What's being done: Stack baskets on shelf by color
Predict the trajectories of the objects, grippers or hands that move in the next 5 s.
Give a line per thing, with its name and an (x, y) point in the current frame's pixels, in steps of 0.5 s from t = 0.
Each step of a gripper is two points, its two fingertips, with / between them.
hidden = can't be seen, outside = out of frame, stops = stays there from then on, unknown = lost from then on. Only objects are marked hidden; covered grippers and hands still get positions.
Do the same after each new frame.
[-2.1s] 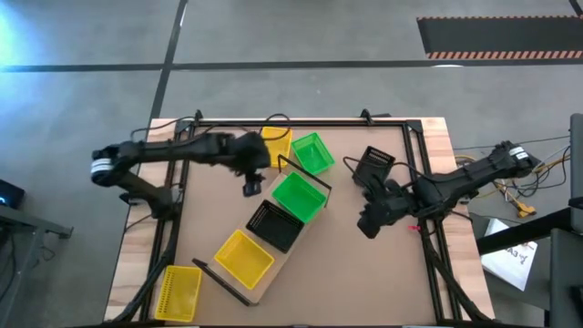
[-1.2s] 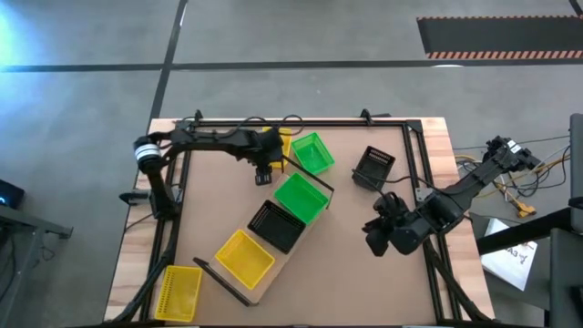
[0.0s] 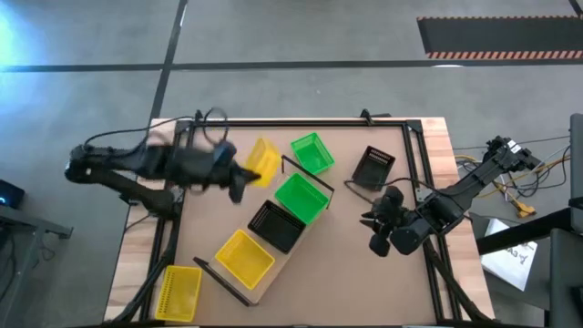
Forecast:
yellow plastic basket: (262, 162) (272, 221) (257, 248) (250, 250) (247, 253) stops
robot's left gripper: (261, 174)/(261, 174) (279, 242)/(279, 242) (263, 267)/(263, 267) (251, 269)/(251, 269) (256, 273)/(256, 273) (250, 280)/(258, 287) (286, 235)/(293, 239) (278, 239)/(279, 239) (273, 245)/(273, 245) (303, 212)/(303, 212) (298, 209)/(298, 209)
robot's right gripper: (360, 221)/(361, 218) (369, 216)/(369, 211) (368, 214)/(369, 210) (367, 215)/(368, 211) (367, 215)/(367, 211) (365, 216)/(366, 213) (363, 218)/(363, 214) (363, 218)/(363, 215) (363, 218)/(363, 214) (362, 217)/(363, 214) (367, 211)/(368, 208)

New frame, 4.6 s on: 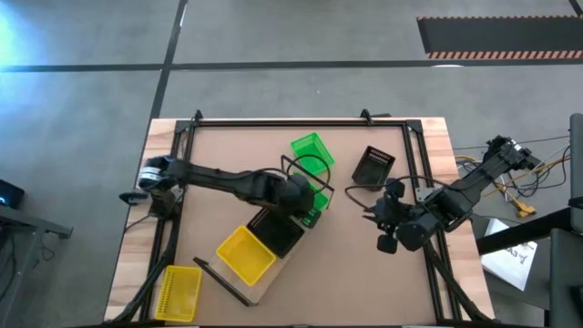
black plastic basket: (373, 169) (373, 169) (373, 169) (373, 169) (373, 169) (372, 169) (370, 169) (382, 171) (332, 189) (300, 208) (273, 224)
robot's left gripper: (305, 207)/(305, 207) (298, 209)/(298, 209) (297, 216)/(297, 216) (305, 212)/(305, 212) (313, 233)/(313, 233) (308, 248)/(308, 248) (301, 265)/(301, 265) (273, 253)/(273, 253) (257, 203)/(257, 203) (253, 199)/(253, 199) (257, 204)/(257, 204)
robot's right gripper: (363, 216)/(364, 213) (367, 211)/(368, 208) (370, 209)/(371, 206) (383, 199)/(384, 196) (371, 189)/(375, 180) (363, 189)/(366, 180) (361, 188)/(362, 184) (376, 189)/(376, 189) (346, 211)/(346, 211) (295, 246)/(295, 246) (290, 243)/(289, 242)

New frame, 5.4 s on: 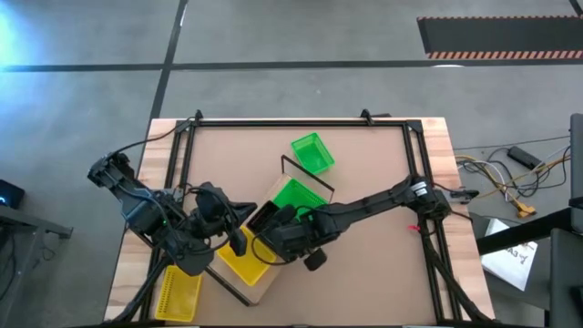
robot's left gripper: (257, 205)/(257, 205) (257, 206)/(257, 206) (258, 206)/(258, 206) (258, 206)/(258, 206) (258, 206)/(258, 206) (259, 206)/(259, 206) (262, 271)/(262, 271) outside (187, 325)/outside (185, 304)/(186, 320) (187, 300)/(187, 310)
robot's right gripper: (292, 243)/(287, 236) (288, 247)/(286, 240) (290, 242)/(288, 238) (290, 240)/(289, 237) (289, 241)/(289, 240) (290, 232)/(290, 232) (335, 204)/(335, 203) (341, 199)/(341, 199) stops

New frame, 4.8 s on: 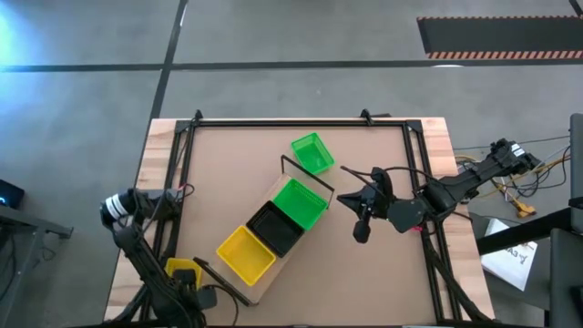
yellow plastic basket: (181, 286) (183, 289) (186, 307) (217, 313) (250, 252) (246, 252) (242, 252) (241, 252) (243, 254) (243, 255) (248, 257)
robot's left gripper: (187, 300)/(188, 315) (192, 312)/(192, 313) (190, 326)/(190, 326) outside (259, 252)/(259, 252) (258, 249)/(258, 249) (264, 255)/(264, 255) (262, 255)/(262, 255) (265, 262)/(265, 262) (258, 264)/(268, 273) (274, 261)/(276, 263)

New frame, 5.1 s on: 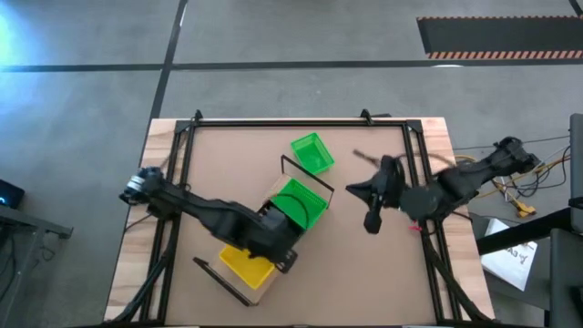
green plastic basket: (312, 154) (312, 154) (312, 154) (312, 154) (312, 154) (312, 142) (312, 130) (321, 103) (307, 160) (302, 210) (300, 204)
robot's left gripper: (279, 252)/(280, 253) (281, 223)/(281, 224) (290, 219)/(290, 219) (297, 201)/(297, 202) (297, 199)/(298, 199) (299, 199)/(299, 199) (301, 199)/(302, 199) (306, 197)/(307, 197) (301, 173)/(301, 173) (300, 179)/(300, 179) (297, 193)/(297, 193)
robot's right gripper: (345, 188)/(345, 188) (348, 164)/(348, 164) (329, 165)/(329, 165) (323, 172)/(319, 166) (319, 169)/(316, 163) (315, 165)/(313, 161) (313, 151)/(313, 151) (324, 124)/(324, 124) (322, 176)/(322, 176) (321, 224)/(321, 224) (313, 218)/(313, 218)

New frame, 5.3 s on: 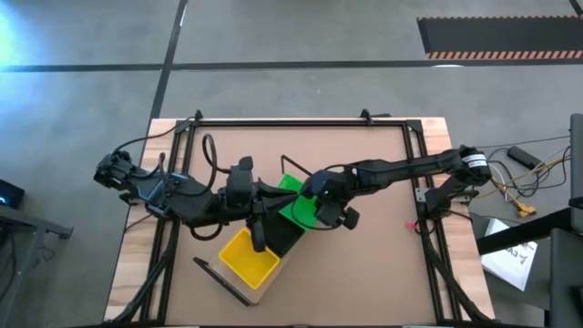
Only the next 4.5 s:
robot's left gripper: (297, 194)/(297, 194) (297, 194)/(297, 194) (297, 194)/(297, 195) (297, 194)/(297, 195) (297, 194)/(297, 195) (297, 194)/(297, 195) (298, 192)/(298, 192) (303, 167)/(303, 168) (316, 170)/(316, 171) (274, 179)/(274, 179)
robot's right gripper: (313, 215)/(313, 215) (316, 217)/(316, 217) (315, 217)/(309, 213) (316, 225)/(309, 218) (312, 221)/(310, 219) (313, 219)/(308, 214) (319, 211)/(315, 202) (344, 179)/(344, 177) (377, 175)/(377, 175) (391, 170)/(391, 170)

